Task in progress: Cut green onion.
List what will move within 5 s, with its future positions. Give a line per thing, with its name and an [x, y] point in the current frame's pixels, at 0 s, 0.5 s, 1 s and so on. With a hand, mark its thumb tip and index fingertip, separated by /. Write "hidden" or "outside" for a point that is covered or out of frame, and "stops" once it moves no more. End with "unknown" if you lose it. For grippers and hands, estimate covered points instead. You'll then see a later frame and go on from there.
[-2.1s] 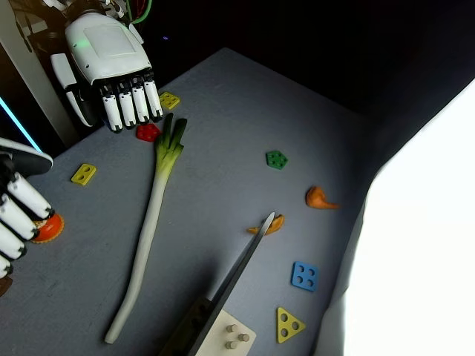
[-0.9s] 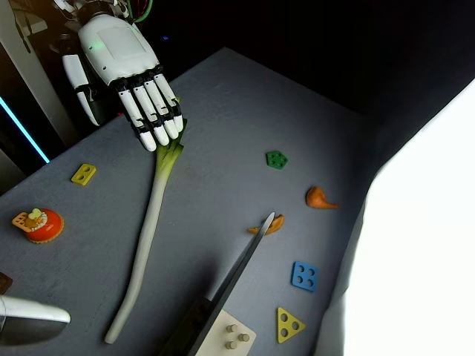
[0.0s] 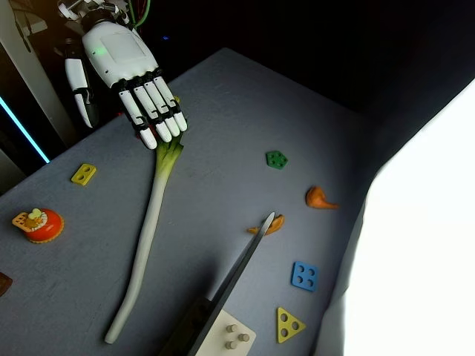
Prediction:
right robot hand: [92, 127]/[153, 148] [102, 130]/[153, 152] [108, 130]/[158, 149] [110, 133]/[160, 152] [114, 137]/[161, 156] [118, 140]/[162, 161] [120, 142]/[163, 164] [119, 142]/[162, 165] [116, 142]/[159, 165] stops

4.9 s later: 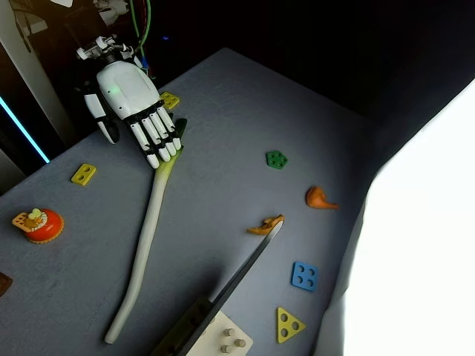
kitchen knife with wooden handle: [220, 301] [213, 303] [206, 305] [179, 300] [157, 298] [118, 277] [125, 269] [123, 270] [114, 275] [110, 281] [128, 291]
left robot hand: outside outside outside outside outside [22, 333]/[61, 353] [38, 308]/[86, 340] [35, 305]/[86, 340] [19, 316]/[69, 349] [6, 325]/[56, 355] outside

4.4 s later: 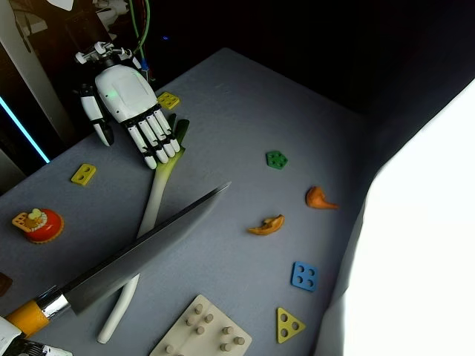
kitchen knife with wooden handle: [106, 280] [125, 289] [143, 298] [162, 307] [178, 306] [195, 305] [208, 304] [207, 305] stops
right robot hand: [109, 145]/[154, 168] [108, 146]/[153, 168] [108, 146]/[153, 168] [107, 146]/[153, 168] [107, 147]/[153, 170] [108, 148]/[154, 172] [109, 149]/[155, 173] [112, 150]/[159, 175] [115, 151]/[163, 177] [120, 151]/[167, 179] [125, 151]/[172, 179]

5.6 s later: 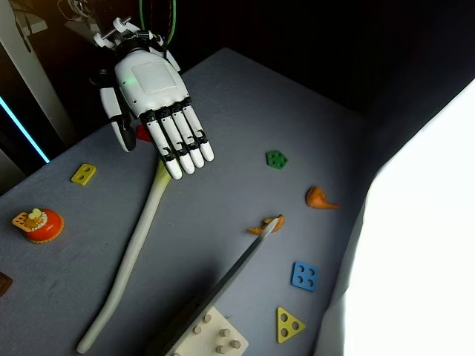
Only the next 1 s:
kitchen knife with wooden handle: [206, 306] [212, 306] [215, 306]
left robot hand: outside [109, 355]/[145, 355] [79, 325]/[137, 348]

